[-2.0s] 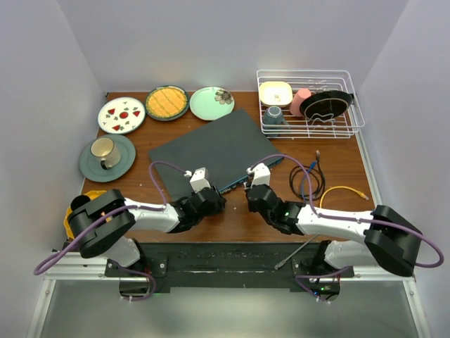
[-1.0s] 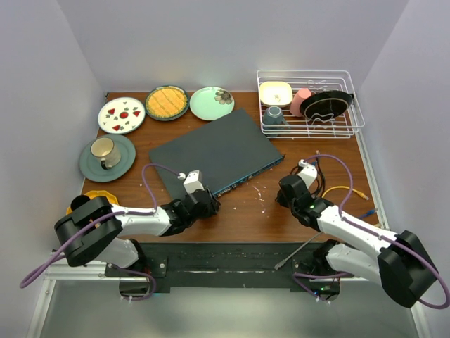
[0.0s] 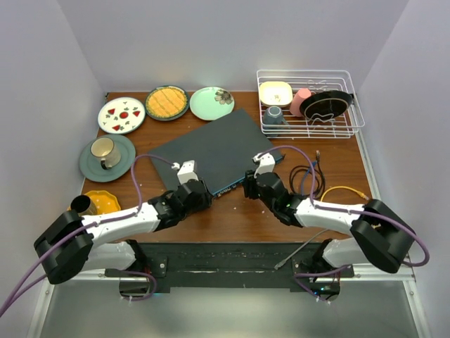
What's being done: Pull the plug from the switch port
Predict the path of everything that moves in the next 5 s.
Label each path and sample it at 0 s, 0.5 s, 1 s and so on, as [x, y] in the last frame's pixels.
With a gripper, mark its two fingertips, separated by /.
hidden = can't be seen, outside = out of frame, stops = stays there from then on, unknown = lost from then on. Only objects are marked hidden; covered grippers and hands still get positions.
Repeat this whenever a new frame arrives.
robot's left gripper: [203, 196]/[211, 195] [200, 188]/[208, 186] [202, 190]/[210, 189] [204, 191]/[211, 189] [204, 192]/[211, 190] [204, 192]/[211, 191] [204, 192]/[210, 191] [205, 204]/[210, 204] [204, 218]/[204, 218] [193, 204]/[194, 203] [180, 197]/[181, 196]
robot's right gripper: [242, 183]/[250, 181] [226, 180]/[248, 172] [241, 183]/[247, 180] [239, 189]/[248, 185] [235, 182]/[243, 178] [235, 183]/[246, 178] [240, 183]/[251, 177] [242, 181]/[251, 177] [244, 176]/[252, 173] [241, 180]/[251, 177] [237, 185]/[248, 181]

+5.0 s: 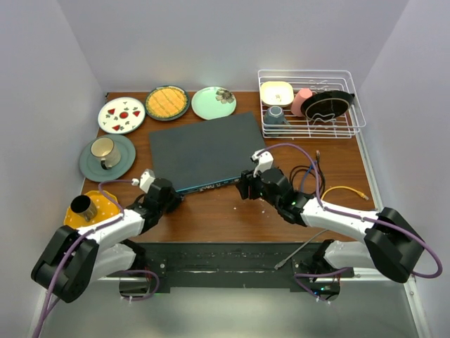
robot's left gripper: [179, 197]/[180, 195] [171, 193]/[173, 192] [192, 176]/[194, 175] [192, 171]/[204, 164] [200, 172]/[209, 167] [196, 177]/[204, 172] [195, 178]/[202, 172] [195, 177]/[203, 171] [196, 178]/[203, 172] [195, 179]/[201, 174] [195, 192]/[203, 187]
robot's right gripper: [236, 185]/[248, 181] [227, 191]/[247, 182] [216, 186]/[238, 179] [227, 185]/[236, 182] [217, 191]/[231, 185] [212, 186]/[222, 183] [214, 184]/[223, 182] [218, 184]/[225, 182] stops

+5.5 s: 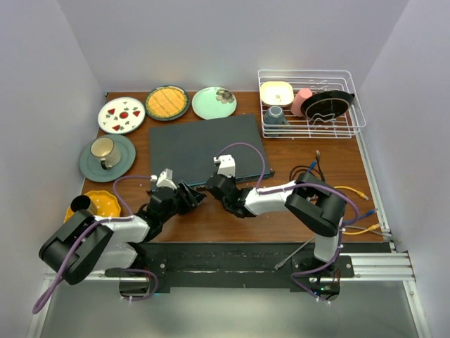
robot's left gripper: [197, 200]/[205, 195] [203, 196]/[211, 191] [210, 191]/[215, 186] [215, 186]/[219, 181] [215, 184]/[218, 179] [212, 185]/[215, 179] [209, 185]/[212, 180] [200, 192]/[204, 187] stops
robot's right gripper: [219, 185]/[222, 184] [223, 188]/[225, 188] [224, 187]/[227, 187] [225, 187]/[227, 187] [216, 206]/[216, 206] [221, 194]/[230, 192] [227, 188]/[239, 186] [219, 183]/[230, 181] [218, 180]/[228, 179] [220, 183]/[230, 181] [221, 184]/[230, 184]

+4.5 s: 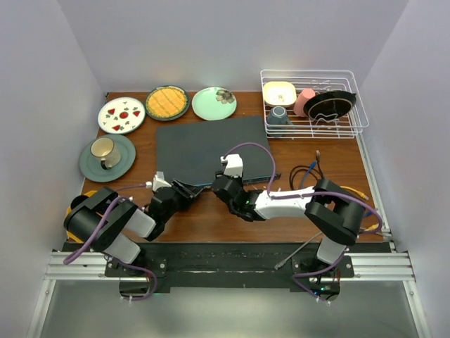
robot's right gripper: [220, 183]/[230, 181] [221, 184]/[230, 184] [222, 184]/[230, 184] [224, 184]/[230, 184] [224, 184]/[230, 184] [224, 184]/[228, 184] [225, 184]/[228, 184] [225, 185]/[228, 184] [224, 186]/[227, 186] [223, 192]/[223, 192] [224, 191]/[234, 190]

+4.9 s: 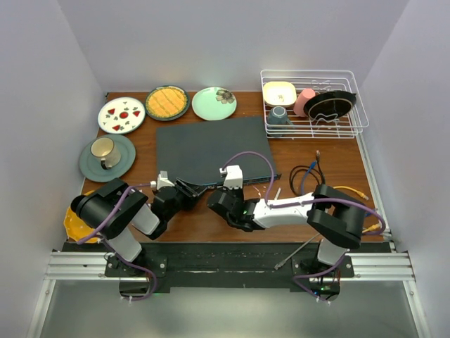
robot's right gripper: [224, 192]/[233, 191] [227, 184]/[237, 183] [220, 182]/[231, 181] [220, 182]/[228, 181] [220, 182]/[227, 182] [221, 183]/[229, 183] [222, 184]/[231, 184] [225, 184]/[231, 183] [226, 184]/[228, 183] stops

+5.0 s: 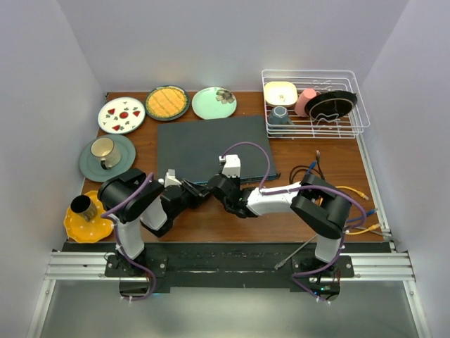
robot's left gripper: [211, 189]/[212, 187] [212, 188]/[213, 186] [212, 189]/[213, 186] [212, 189]/[213, 186] [211, 188]/[213, 186] [211, 189]/[214, 186] [210, 176]/[215, 174] [195, 186]/[200, 184] [192, 188]/[197, 187] stops
robot's right gripper: [224, 183]/[227, 183] [224, 183]/[226, 183] [224, 184]/[226, 184] [224, 186]/[226, 185] [218, 195]/[218, 195] [228, 180]/[247, 179] [233, 184]/[253, 183] [230, 180]/[247, 179] [225, 188]/[241, 185] [221, 183]/[236, 181] [227, 175]/[246, 171]

